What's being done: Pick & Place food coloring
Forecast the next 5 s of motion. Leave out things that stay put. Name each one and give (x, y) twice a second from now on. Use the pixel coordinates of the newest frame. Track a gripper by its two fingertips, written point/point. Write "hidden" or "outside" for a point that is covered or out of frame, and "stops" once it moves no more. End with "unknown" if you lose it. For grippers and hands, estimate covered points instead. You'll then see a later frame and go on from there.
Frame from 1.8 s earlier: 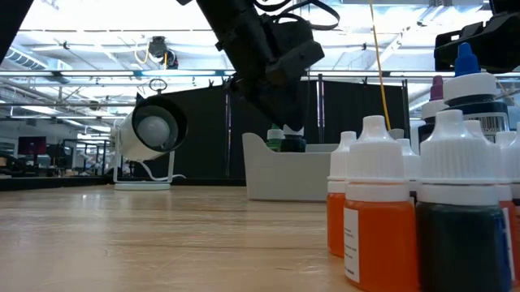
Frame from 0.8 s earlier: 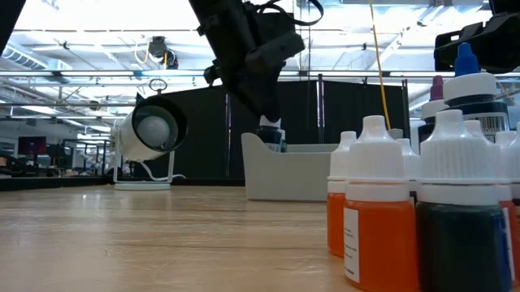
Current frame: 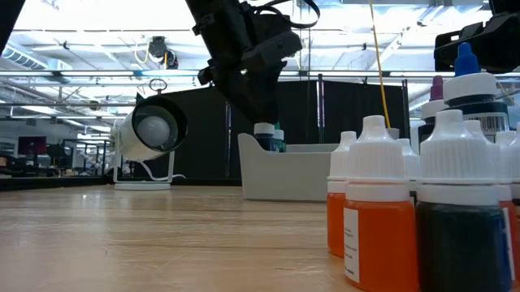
black-tipped food coloring bottle: (265, 153) (265, 153) (265, 153) (265, 153) (265, 153) (266, 153) (271, 152) (274, 152) stops
gray plastic caddy: (318, 168) (318, 168) (318, 168) (318, 168) (319, 168) (321, 168) (327, 168) (331, 168) stops
robot's left gripper: (260, 125)/(278, 126) (255, 79)/(268, 74) (251, 151)/(251, 151) (226, 192)/(226, 192) (225, 183)/(225, 183) (244, 179)/(244, 180) (252, 183)/(252, 183) (254, 200)/(254, 200) (254, 189)/(254, 189) (255, 190)/(255, 190) (261, 185)/(261, 185)
robot's right gripper: (441, 56)/(441, 56) (441, 60)/(441, 60) (415, 76)/(415, 76) (404, 104)/(404, 104) (424, 140)/(424, 140) (425, 160)/(425, 160) (415, 167)/(415, 167) stops

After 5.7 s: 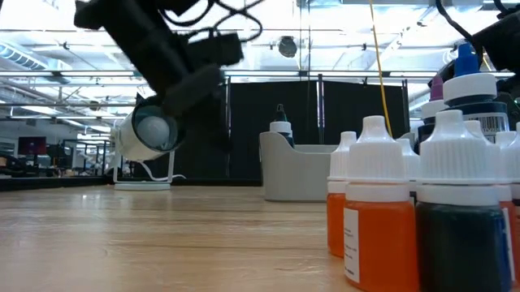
robot's left gripper: (236, 154)/(236, 154) (228, 96)/(228, 96) (217, 68)/(217, 68) (211, 57)/(210, 56) (214, 62)/(213, 62) (214, 65)/(212, 64) (212, 72)/(210, 71) stops
robot's right gripper: (412, 162)/(412, 162) (420, 165)/(420, 165) (449, 156)/(449, 156) (461, 95)/(461, 95) (401, 30)/(401, 30) (457, 50)/(425, 58) (484, 88)/(419, 92) (472, 101)/(413, 104) (462, 106)/(410, 110) (456, 120)/(406, 122) (435, 123)/(410, 125)

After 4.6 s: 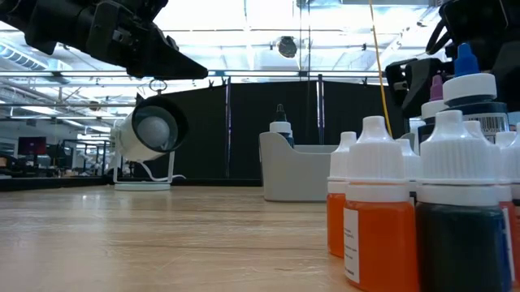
purple food coloring bottle: (440, 154) (435, 151) (431, 118) (386, 26) (316, 99) (309, 128) (308, 144) (311, 149) (311, 150) (308, 152) (306, 155)
robot's right gripper: (453, 117)/(405, 119) (435, 123)/(410, 125) (431, 81)/(408, 87) outside (309, 80)/(307, 84) (300, 116)/(298, 118) (299, 132)/(298, 132) (301, 139)/(300, 138) (301, 139)/(301, 139) (298, 144)/(299, 144) (294, 147)/(295, 146)

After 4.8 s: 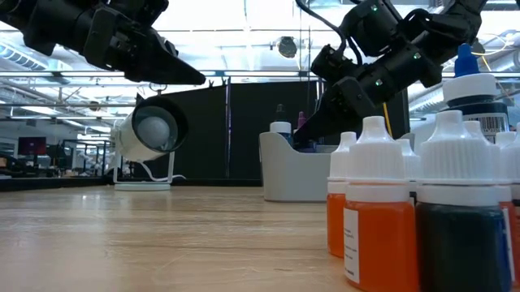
robot's right gripper: (294, 147)/(295, 146) (294, 147)/(295, 145) (295, 138)/(295, 137) (312, 63)/(311, 67) outside/(391, 0) outside outside outside/(451, 31) (503, 51)/(429, 77) (502, 86)/(426, 107) (493, 107)/(432, 118)

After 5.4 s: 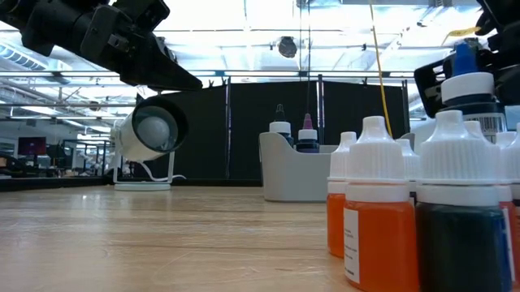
blue food coloring bottle: (473, 150) (461, 112) (353, 27) (326, 99) (318, 123) (317, 135) (313, 143) (310, 152) stops
robot's right gripper: (489, 107)/(443, 116) (470, 65)/(437, 76) (361, 11)/(355, 19) (329, 81)/(328, 85) (319, 110)/(319, 112) (318, 123)/(318, 124) (315, 130)/(316, 131) (310, 144)/(312, 144) (310, 133)/(311, 136) (312, 110)/(312, 114) (354, 37)/(346, 46)

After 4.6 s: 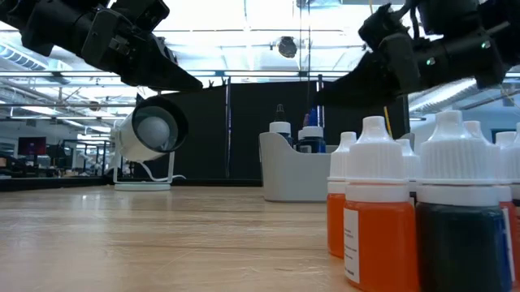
robot's left gripper: (206, 88)/(204, 87) (205, 89)/(203, 88) (208, 85)/(205, 85) (205, 102)/(203, 101) (208, 95)/(206, 95) (206, 95)/(204, 94) (190, 83)/(185, 80) (186, 80)/(181, 77) stops
robot's right gripper: (316, 101)/(316, 105) (364, 46)/(355, 54) (371, 65)/(370, 65) (375, 69)/(375, 69) (392, 57)/(392, 57) outside outside outside outside outside outside

